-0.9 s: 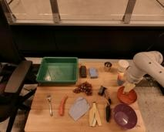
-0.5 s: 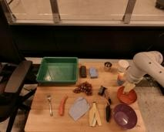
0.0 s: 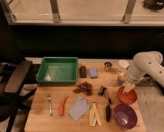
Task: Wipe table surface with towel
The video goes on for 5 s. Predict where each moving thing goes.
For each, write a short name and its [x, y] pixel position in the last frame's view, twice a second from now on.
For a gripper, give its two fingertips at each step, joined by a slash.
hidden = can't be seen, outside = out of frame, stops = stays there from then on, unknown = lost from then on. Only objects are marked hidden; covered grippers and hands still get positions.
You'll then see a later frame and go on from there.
light blue towel: [79, 109] [79, 109] [79, 109] [79, 109] [79, 109] [79, 109] [79, 109] [79, 109] [79, 109] [77, 111] [80, 112]
robot's right gripper: [124, 92]/[121, 79] [124, 92]/[121, 79] [124, 92]/[121, 79] [124, 92]/[121, 79] [113, 90]/[106, 78] [98, 96]/[88, 86] [94, 100]/[82, 91] [89, 104]/[77, 96] [86, 110]/[75, 102] [83, 110]/[77, 106] [83, 109]/[82, 108]

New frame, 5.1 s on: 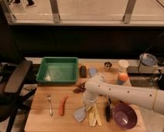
light blue towel: [81, 112] [87, 109] [80, 108] [78, 106] [80, 104] [82, 101] [75, 105] [78, 109] [87, 105] [78, 106] [75, 114]
robot's right gripper: [85, 109]/[84, 108] [90, 106]/[89, 105] [84, 100]/[84, 100] [80, 108]/[79, 107] [89, 109]/[88, 108] [85, 98]/[84, 97] [76, 100]/[75, 99] [83, 108]/[82, 108] [91, 102]/[90, 101] [82, 102]/[81, 101] [79, 110]/[78, 110]

